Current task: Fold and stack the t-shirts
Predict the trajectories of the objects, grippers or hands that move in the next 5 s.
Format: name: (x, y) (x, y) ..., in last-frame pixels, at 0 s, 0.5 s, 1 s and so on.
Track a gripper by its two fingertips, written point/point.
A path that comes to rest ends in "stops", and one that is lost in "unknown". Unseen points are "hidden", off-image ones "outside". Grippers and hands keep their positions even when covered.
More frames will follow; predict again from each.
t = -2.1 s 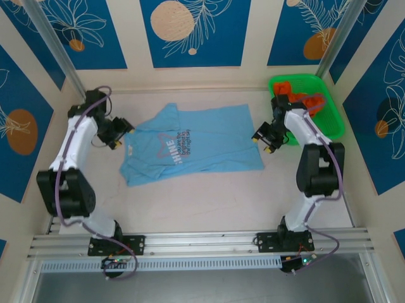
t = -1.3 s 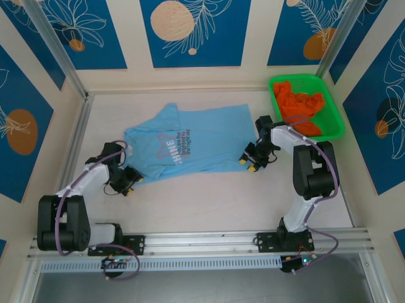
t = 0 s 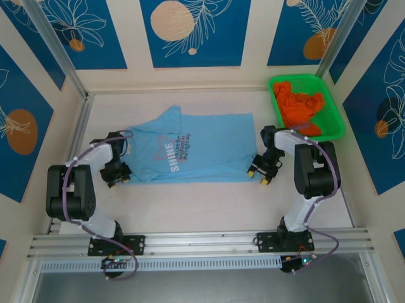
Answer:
robot's left gripper: (115, 186)/(123, 182) (114, 172)/(129, 161) (143, 173)/(153, 161) (146, 186)/(154, 175) (148, 185)/(153, 176) (149, 182)/(149, 182) (149, 169)/(149, 169) (163, 156)/(164, 156) (149, 154)/(164, 151) (138, 174)/(144, 171) (133, 178)/(140, 175)
robot's right gripper: (252, 177)/(262, 182) (260, 164)/(270, 172) (244, 162)/(252, 168) (244, 163)/(252, 168) (244, 164)/(252, 170) (246, 166)/(254, 172) (246, 168)/(254, 173) (247, 167)/(255, 173) (254, 163)/(262, 170) (251, 152)/(260, 158) (247, 158)/(254, 162)

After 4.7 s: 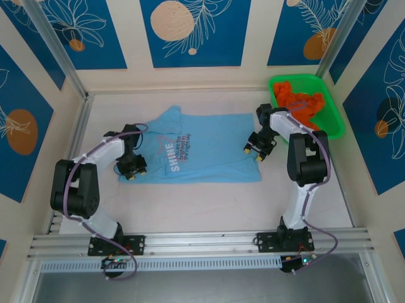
robot's left gripper: (135, 177)/(141, 174) (132, 178)/(139, 175) (129, 179)/(136, 177) (128, 181)/(135, 178) (127, 181)/(135, 178) (127, 180)/(135, 177) (126, 181)/(135, 178) (125, 175)/(138, 169) (136, 133)/(153, 125) (147, 155)/(160, 149) (139, 183)/(153, 177)
robot's right gripper: (248, 154)/(256, 158) (249, 159)/(255, 162) (254, 161)/(254, 161) (258, 161)/(264, 164) (254, 155)/(262, 160) (253, 158)/(255, 160) (263, 161)/(264, 161) (260, 154)/(269, 160) (236, 144)/(246, 149) (215, 162)/(226, 165) (224, 178)/(235, 181)

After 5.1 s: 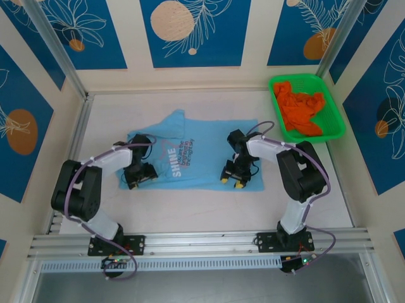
light blue printed t-shirt: (193, 155) (196, 167) stops
robot's left gripper: (137, 186)/(151, 180) (127, 205)/(142, 196) (157, 141)/(170, 132) (185, 146)/(192, 138) (181, 150)/(188, 143) (184, 149)/(190, 143) (186, 150)/(190, 146) (187, 149)/(189, 147) (188, 145)/(188, 145) (184, 140)/(184, 140) (172, 125)/(172, 125)
robot's right gripper: (225, 183)/(236, 186) (228, 197)/(240, 200) (228, 153)/(242, 159) (237, 137)/(250, 144) (232, 142)/(245, 147) (231, 143)/(244, 148) (232, 144)/(243, 148) (232, 145)/(243, 150) (232, 146)/(244, 150) (245, 143)/(256, 148) (259, 128)/(268, 132)

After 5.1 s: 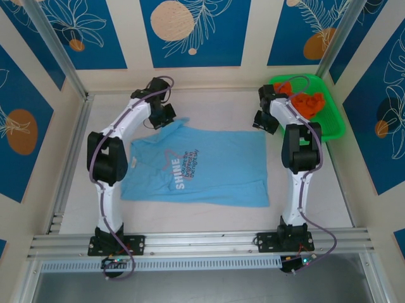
robot's left gripper: (171, 124)/(171, 124) (169, 124)/(169, 124) (169, 124)/(169, 124) (168, 123)/(168, 123) (164, 121)/(164, 121) (157, 97)/(157, 97) (161, 112)/(161, 112) (155, 119)/(155, 119) (144, 134)/(144, 134) (139, 145)/(139, 145) (137, 154)/(140, 152)
robot's right gripper: (259, 128)/(268, 131) (260, 125)/(267, 128) (257, 133)/(266, 136) (259, 130)/(266, 133) (260, 131)/(263, 132) (258, 133)/(259, 133) (256, 138)/(257, 138) (259, 142)/(259, 142) (263, 149)/(264, 149) (264, 150)/(265, 150) (263, 153)/(268, 155)

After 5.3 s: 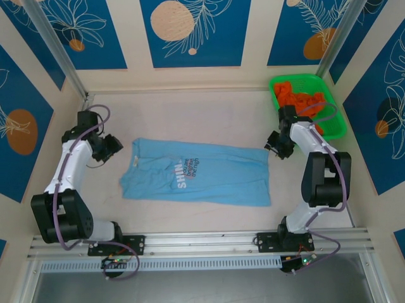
light blue printed t-shirt: (196, 173) (196, 173) (196, 170) (195, 163) stops
robot's left gripper: (113, 155)/(119, 149) (149, 138)/(153, 136) (146, 146)/(150, 145) (136, 132)/(144, 127) (135, 153)/(143, 148) (140, 161)/(146, 156) (142, 159)/(146, 156) (145, 156)/(145, 156) (148, 155)/(148, 155) (139, 157)/(140, 157) (124, 145)/(136, 135)
robot's right gripper: (269, 150)/(276, 155) (257, 148)/(260, 150) (252, 148)/(257, 152) (239, 123)/(250, 130) (179, 137)/(189, 141) (171, 149)/(178, 152) (170, 152)/(176, 155) (170, 153)/(173, 154) (175, 146)/(177, 147) (176, 152)/(185, 158) (196, 137)/(206, 145)

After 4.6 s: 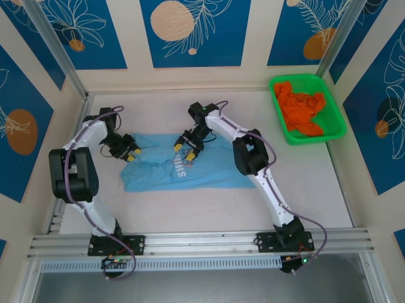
light blue printed t-shirt: (194, 162) (194, 162) (195, 161) (193, 159) (189, 157) (188, 158) (192, 157) (202, 151) (196, 152) stops
robot's left gripper: (135, 158)/(139, 154) (126, 136)/(138, 127) (140, 139)/(149, 134) (148, 123)/(155, 120) (153, 104)/(165, 96) (141, 126)/(154, 116) (152, 148)/(164, 140) (177, 120)/(189, 114) (179, 118)/(194, 112) (154, 114)/(175, 105) (155, 197)/(165, 193)
robot's right gripper: (177, 152)/(186, 158) (203, 131)/(212, 138) (233, 134)/(242, 140) (234, 149)/(243, 154) (224, 173)/(236, 178) (223, 161)/(236, 164) (220, 188)/(232, 189) (200, 193)/(213, 196) (168, 202)/(182, 203) (193, 182)/(207, 183) (232, 197)/(241, 203)

